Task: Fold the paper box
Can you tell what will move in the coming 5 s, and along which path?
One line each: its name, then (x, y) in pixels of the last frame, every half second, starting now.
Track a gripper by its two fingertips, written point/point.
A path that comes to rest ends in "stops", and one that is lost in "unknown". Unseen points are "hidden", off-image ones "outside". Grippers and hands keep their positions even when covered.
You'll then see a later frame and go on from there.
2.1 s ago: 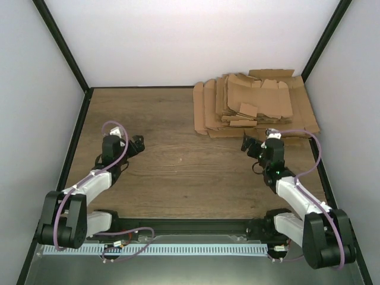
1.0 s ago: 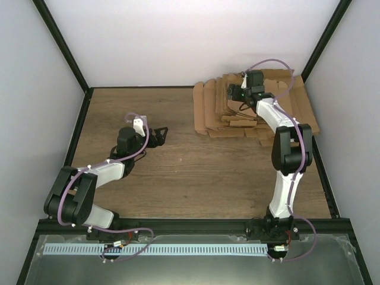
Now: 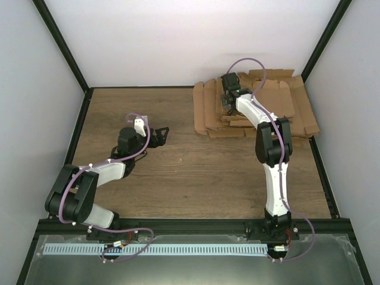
brown cardboard box blank: (261, 98) (261, 95) (258, 86) (233, 95) (185, 149) (183, 149) (181, 148) (181, 148) (183, 147) (193, 164) (206, 183)
robot's left gripper: (153, 129)/(168, 128) (153, 129)/(168, 128) (154, 129)/(169, 128) (151, 127)/(166, 126) (140, 130)/(157, 126) (141, 149)/(156, 142) (153, 165)/(163, 157) (160, 166)/(164, 163) (157, 152)/(157, 152) (164, 162)/(164, 162) (181, 172)/(181, 173)
robot's right gripper: (232, 100)/(236, 99) (242, 92)/(242, 92) (250, 78)/(250, 78) (213, 92)/(214, 92) (171, 164)/(189, 150) (183, 139)/(202, 133) (192, 150)/(208, 145) (192, 146)/(208, 141) (195, 142)/(213, 138) (195, 144)/(212, 139) (189, 144)/(206, 138)

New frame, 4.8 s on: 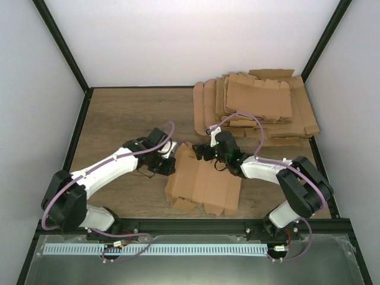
brown cardboard box blank: (204, 180) (210, 187) (205, 182) (201, 176) (197, 170) (191, 162) (185, 160) (181, 156) (180, 157) (177, 158) (179, 160)
robot's left gripper: (174, 171)/(174, 171) (183, 166)/(183, 166) (182, 157)/(182, 157) (180, 154)/(180, 154) (178, 146)/(179, 146) (179, 133)/(180, 134) (179, 130)/(194, 141) (164, 126)/(185, 135) (171, 132)/(187, 147) (160, 129)/(174, 146) (167, 130)/(171, 140)
robot's right gripper: (193, 146)/(210, 141) (194, 145)/(212, 138) (197, 153)/(213, 146) (212, 144)/(218, 142) (214, 143)/(215, 143) (212, 140)/(212, 140) (217, 149)/(217, 149) (217, 147)/(217, 147) (216, 149)/(216, 149) (214, 151)/(214, 151) (211, 151)/(211, 151)

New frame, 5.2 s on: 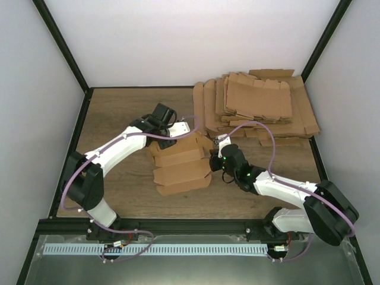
brown cardboard box blank: (180, 161) (180, 167) (183, 177) (186, 179) (185, 168) (181, 156) (184, 153) (186, 153) (187, 153) (181, 152) (175, 152)
robot's left gripper: (172, 136)/(172, 136) (171, 140)/(171, 140) (171, 152)/(171, 152) (176, 154)/(176, 154) (173, 144)/(173, 144) (165, 136)/(165, 136) (170, 137)/(170, 137) (175, 143)/(175, 143) (178, 144)/(183, 148) (169, 136)/(188, 145) (138, 127)/(156, 123)
robot's right gripper: (211, 151)/(211, 151) (201, 148)/(201, 148) (199, 156)/(199, 156) (201, 158)/(202, 158) (201, 155)/(207, 153) (198, 159)/(200, 158) (200, 167)/(200, 167) (200, 163)/(200, 163) (201, 162)/(201, 162) stops

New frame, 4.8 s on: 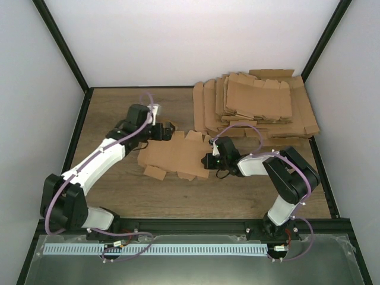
brown cardboard box blank: (175, 152) (175, 152) (175, 152) (177, 152) (184, 151) stops
robot's left gripper: (155, 127)/(174, 128) (126, 139)/(139, 130) (135, 142)/(136, 142) (145, 149)/(148, 146) (159, 150)/(164, 144) (163, 149)/(169, 142) (164, 146)/(171, 140) stops
robot's right gripper: (203, 160)/(203, 160) (203, 160)/(203, 160) (203, 160)/(203, 160) (203, 160)/(203, 160) (203, 160)/(203, 160) (202, 161)/(202, 161) (202, 161)/(202, 161) (202, 160)/(202, 160) (200, 151)/(201, 151) (193, 134)/(197, 133) (188, 130)/(193, 128)

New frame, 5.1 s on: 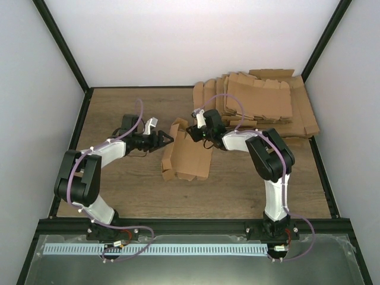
brown cardboard box blank: (186, 151) (187, 150) (188, 149) (188, 151) (189, 155) (192, 158) (192, 158) (193, 157) (196, 158) stops
robot's left gripper: (165, 144)/(173, 140) (167, 142)/(175, 139) (168, 142)/(177, 140) (168, 141)/(177, 140) (169, 142)/(178, 140) (170, 144)/(179, 142) (170, 143)/(180, 141) (174, 138)/(182, 136) (175, 137)/(182, 135) stops
robot's right gripper: (187, 129)/(192, 127) (186, 123)/(186, 123) (184, 123)/(184, 123) (185, 124)/(185, 124) (187, 131)/(187, 131) (190, 141)/(191, 140) (191, 140)/(192, 139) (191, 138)/(191, 138) (190, 141)/(190, 141) (189, 144)/(189, 144) (191, 145)/(196, 143)

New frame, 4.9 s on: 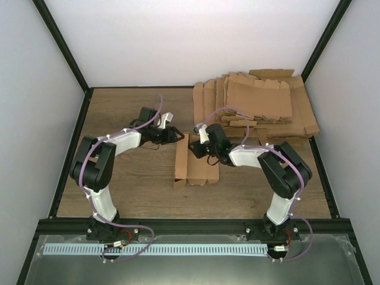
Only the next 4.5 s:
brown cardboard box blank: (197, 159) (196, 159) (196, 159) (197, 159) (198, 159) (201, 159) (188, 160) (189, 158) (196, 154) (203, 150)
robot's left gripper: (177, 138)/(184, 137) (178, 137)/(184, 136) (180, 137)/(185, 135) (181, 136)/(186, 135) (183, 136)/(188, 135) (185, 137)/(190, 136) (184, 136)/(192, 133) (163, 117)/(178, 117) (165, 141)/(180, 142) (165, 152)/(180, 154)
robot's right gripper: (189, 146)/(193, 144) (195, 142)/(203, 139) (204, 141)/(212, 141) (195, 142)/(202, 139) (189, 141)/(196, 136) (189, 139)/(193, 136) (195, 139)/(195, 139) (213, 134)/(213, 134) (228, 139)/(229, 139) (228, 140)/(229, 140)

